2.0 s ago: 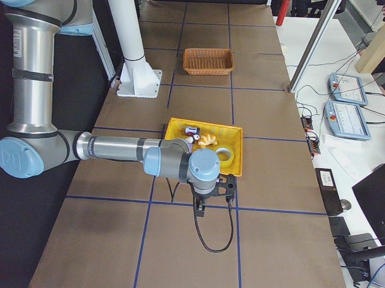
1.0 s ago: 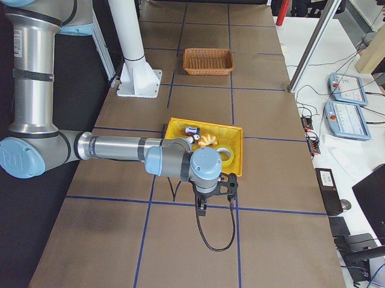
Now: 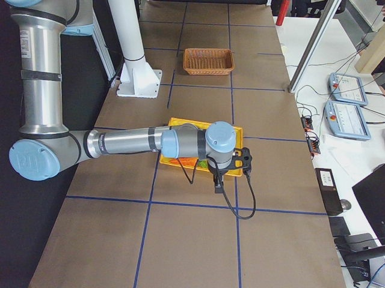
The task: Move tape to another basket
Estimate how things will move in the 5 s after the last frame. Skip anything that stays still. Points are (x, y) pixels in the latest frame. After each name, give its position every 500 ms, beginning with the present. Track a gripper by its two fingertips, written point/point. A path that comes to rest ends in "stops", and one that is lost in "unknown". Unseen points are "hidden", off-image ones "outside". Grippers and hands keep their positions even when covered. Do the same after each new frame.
yellow tape roll: hidden (223, 157) (223, 157) (223, 157) (223, 157) (223, 157) (224, 156) (225, 155) (224, 132) (222, 107) (220, 83)
robot's left gripper: outside outside outside outside outside outside outside outside outside outside (224, 4)/(223, 9)
robot's right gripper: (217, 169)/(218, 190) (220, 148)/(220, 167) (221, 151)/(222, 168) (224, 150)/(225, 166) (223, 152)/(224, 167) (220, 155)/(221, 170) (220, 162)/(220, 167) (224, 161)/(224, 164) (230, 143)/(230, 147) (227, 114)/(227, 117) (217, 89)/(217, 92)

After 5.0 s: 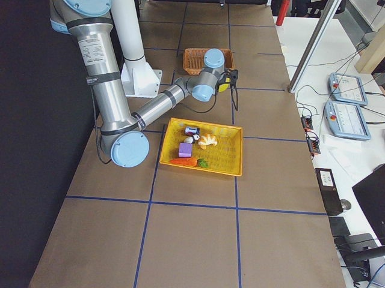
yellow tape roll: (221, 84) (211, 63) (200, 42) (195, 36) (189, 30) (186, 28) (183, 26) (182, 26) (184, 27) (184, 24) (184, 21)
robot's left gripper: (224, 4)/(223, 8) (220, 17)/(221, 18) (213, 24)/(217, 19) (208, 20)/(214, 11) (200, 18)/(208, 5) (190, 22)/(198, 8) (186, 23)/(194, 10) (186, 24)/(194, 10) (184, 24)/(192, 12) (186, 21)/(188, 18) (188, 17)/(188, 17)
robot's right gripper: (218, 90)/(217, 93) (209, 69)/(208, 72) (201, 53)/(200, 56) (192, 43)/(191, 47) (189, 37)/(188, 41) (186, 34)/(185, 38) (181, 33)/(181, 36) (180, 33)/(180, 36) (181, 32)/(180, 36) (182, 28)/(180, 39) (183, 26)/(179, 41)

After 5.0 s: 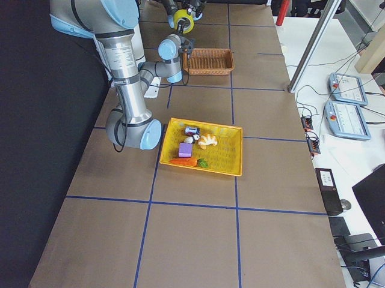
yellow tape roll: (183, 21) (192, 29) (200, 37) (208, 44) (207, 51) (206, 58) (207, 59) stops
robot's left gripper: (187, 17)/(187, 17) (197, 18)/(197, 18) (203, 35)/(203, 35) (208, 47)/(208, 47) (208, 55)/(208, 55) (206, 62)/(206, 62) (208, 60)/(207, 63) (211, 44)/(209, 51) (215, 24)/(212, 30) (217, 6)/(214, 11) outside/(214, 3)
robot's right gripper: (183, 26)/(179, 41) (192, 30)/(189, 46) (207, 50)/(205, 65) (219, 74)/(218, 87) (226, 90)/(228, 102) (231, 105)/(234, 119) (232, 114)/(235, 129) (230, 123)/(235, 139) (218, 156)/(223, 175) (205, 177)/(209, 198) (212, 176)/(217, 197)

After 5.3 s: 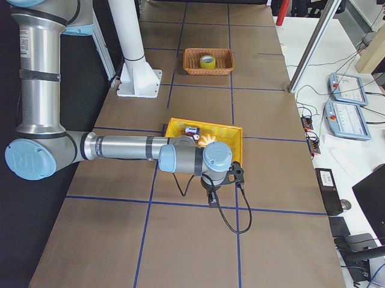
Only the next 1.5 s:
robot's right gripper: (209, 178)/(214, 200) (205, 182)/(208, 204) (203, 187)/(205, 209) (206, 187)/(208, 210)

